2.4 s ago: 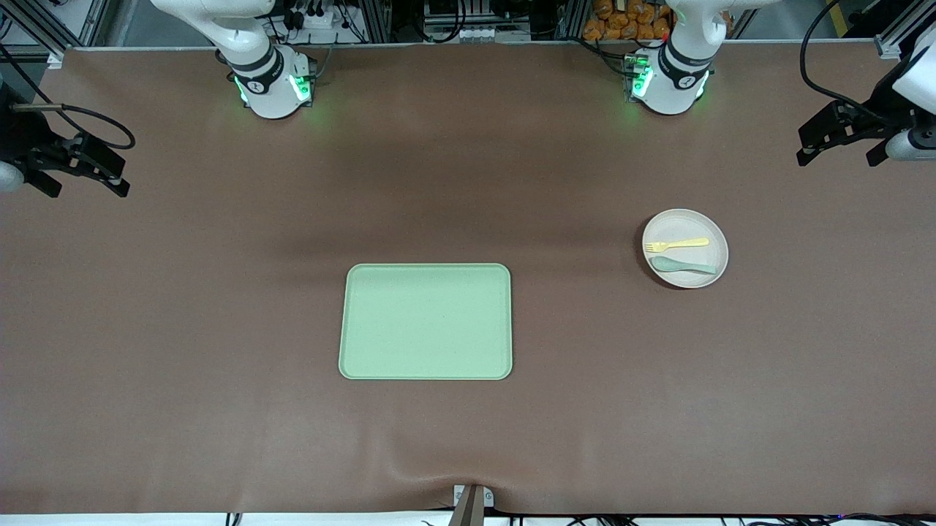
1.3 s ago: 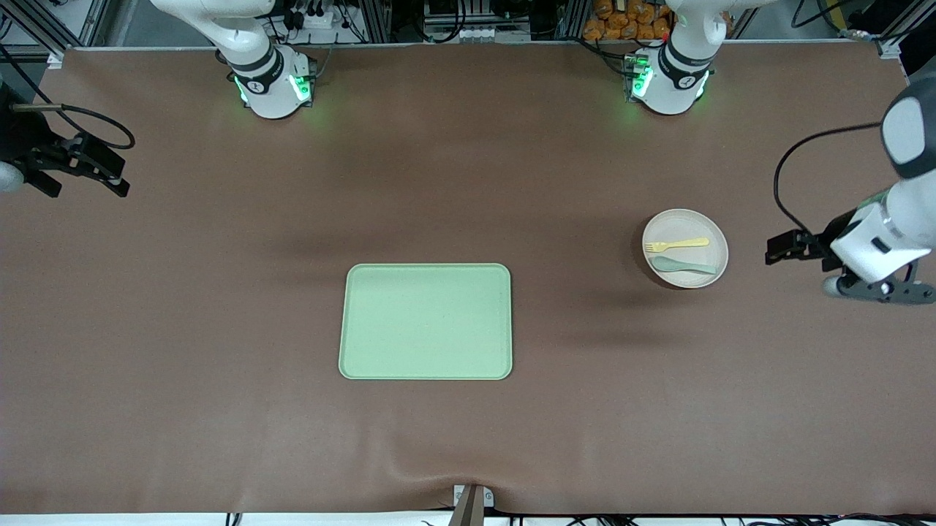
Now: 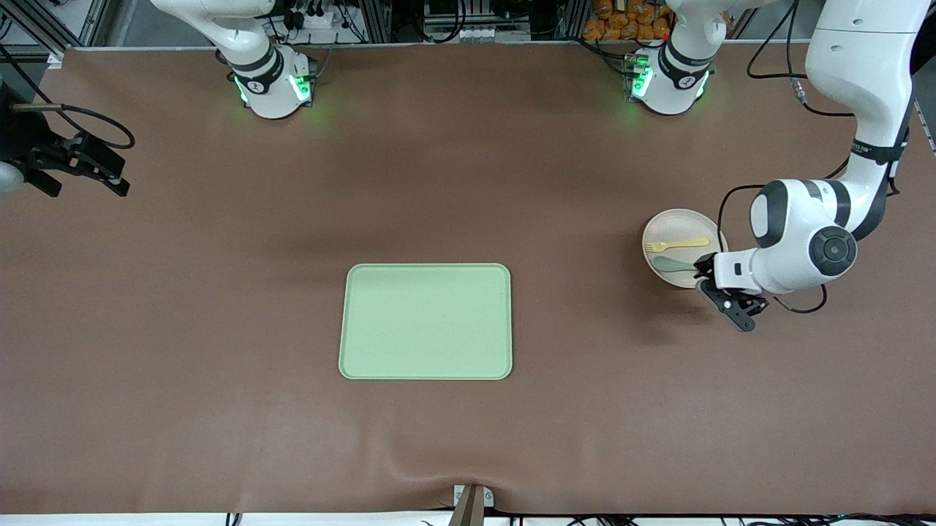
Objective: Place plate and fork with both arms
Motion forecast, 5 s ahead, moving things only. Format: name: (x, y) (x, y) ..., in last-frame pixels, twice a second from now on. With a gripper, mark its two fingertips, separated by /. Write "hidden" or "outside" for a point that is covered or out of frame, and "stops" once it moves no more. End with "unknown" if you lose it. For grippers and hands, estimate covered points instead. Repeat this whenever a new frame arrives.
round beige plate: (684, 248) (684, 248) (684, 250) (684, 251) (679, 255) (668, 260) (610, 272) (572, 283) (535, 293) (504, 302) (480, 308)
yellow fork: (677, 244) (677, 244) (677, 246) (677, 248) (673, 251) (661, 257) (605, 270) (562, 282) (520, 294) (489, 305) (465, 314)
grey-green spoon: (683, 266) (683, 266) (684, 267) (684, 267) (680, 271) (671, 276) (620, 289) (585, 298) (551, 307) (522, 313) (499, 316)
robot's left gripper: (697, 277)/(726, 305) (701, 279)/(717, 308) (696, 283)/(706, 306) (691, 289)/(695, 299) (693, 293)/(693, 295) (684, 297)/(684, 298) (641, 302)/(643, 304) (612, 306)/(613, 308) (581, 312)/(583, 312) (549, 314)/(551, 315) (523, 311)/(525, 311)

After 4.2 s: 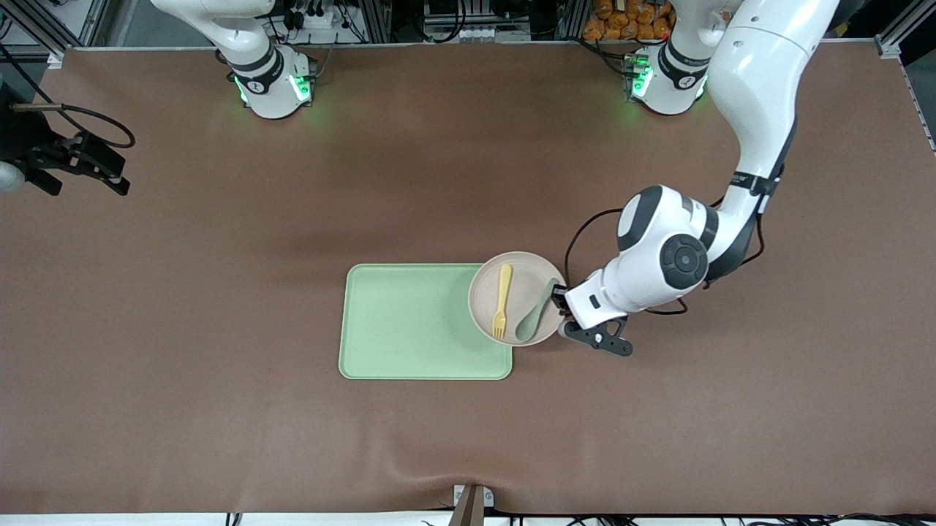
round beige plate: (518, 298) (493, 305) (474, 314) (462, 326) (456, 330) (448, 325) (452, 329) (458, 332) stops
yellow fork: (502, 300) (478, 309) (460, 319) (449, 331) (443, 336) (435, 330) (439, 333) (446, 336) stops
grey-green spoon: (535, 311) (512, 314) (494, 320) (483, 328) (476, 331) (467, 327) (471, 331) (477, 335) stops
robot's left gripper: (562, 311)/(563, 312) (539, 312)/(541, 313) (513, 314)/(515, 314) (500, 326)/(502, 326) (496, 324)/(498, 324) (487, 321)/(489, 321) (493, 326)/(495, 327) (496, 331)/(505, 331) (517, 335)/(555, 335) (642, 320)/(691, 315) (755, 263)/(812, 262)
robot's right gripper: (62, 190)/(125, 190) (62, 190)/(125, 190) (62, 190)/(125, 190) (71, 193)/(133, 192) (87, 201)/(147, 198) (131, 204)/(186, 200) (184, 225)/(236, 221) (255, 246)/(306, 246) (306, 260)/(356, 262) (380, 280)/(427, 282) (423, 304)/(468, 303)

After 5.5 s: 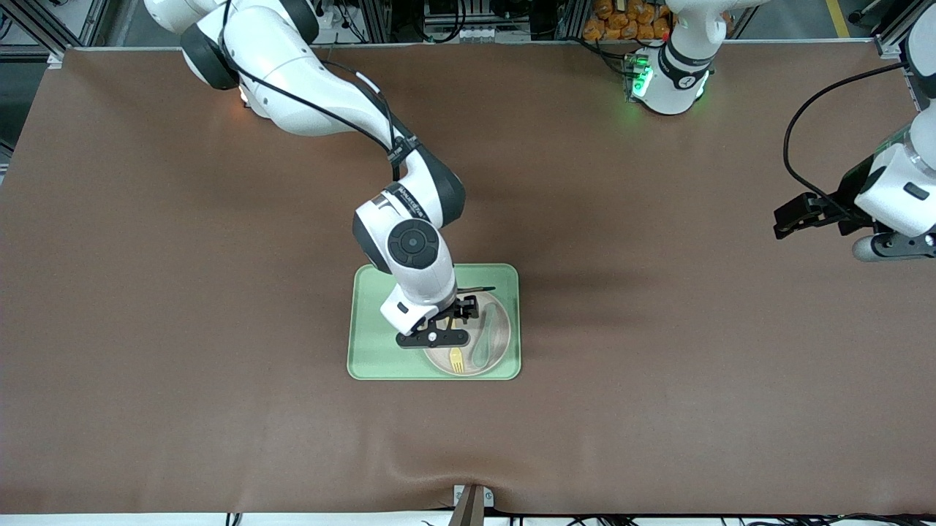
yellow fork: (453, 336) (453, 336) (453, 336) (453, 336) (454, 334) (454, 332) (438, 337) (393, 356) (386, 350) (391, 341) (397, 333)
robot's left gripper: (779, 234)/(838, 230) (793, 214)/(854, 210) (812, 199)/(872, 194) (800, 206)/(858, 202) (782, 214)/(840, 212) (782, 215)/(840, 213) (780, 215)/(838, 213) stops
robot's right gripper: (424, 321)/(463, 320) (432, 327)/(464, 325) (433, 332)/(461, 330) (434, 333)/(461, 331) (441, 333)/(454, 332) (444, 332)/(450, 332) (450, 328)/(455, 328) (392, 350)/(396, 349) (381, 338)/(386, 338) (381, 328)/(386, 328) (388, 323)/(398, 322)

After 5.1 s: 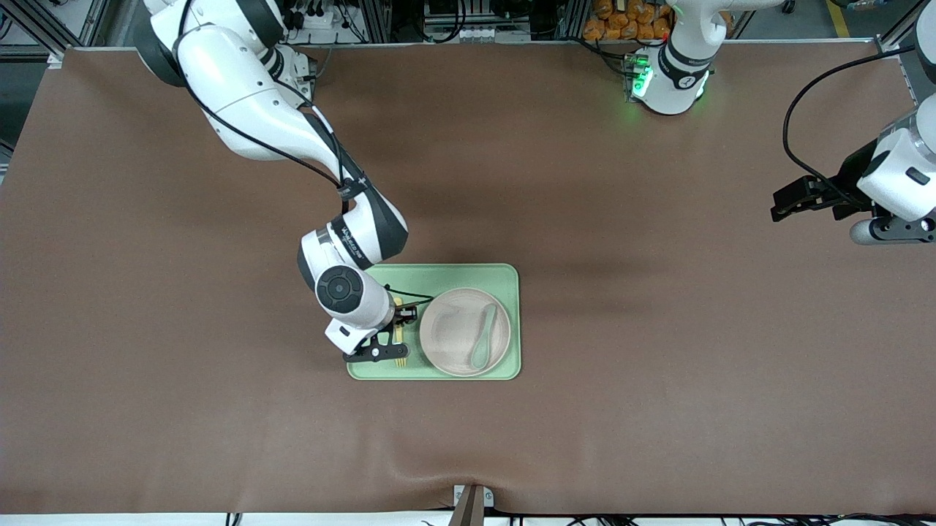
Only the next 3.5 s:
robot's right gripper: (386, 324)/(400, 322) (340, 342)/(380, 341) (258, 331)/(303, 335) (186, 270)/(241, 275) (109, 220)/(170, 227) (111, 206)/(172, 210) (86, 211)/(149, 212) (79, 211)/(143, 213)

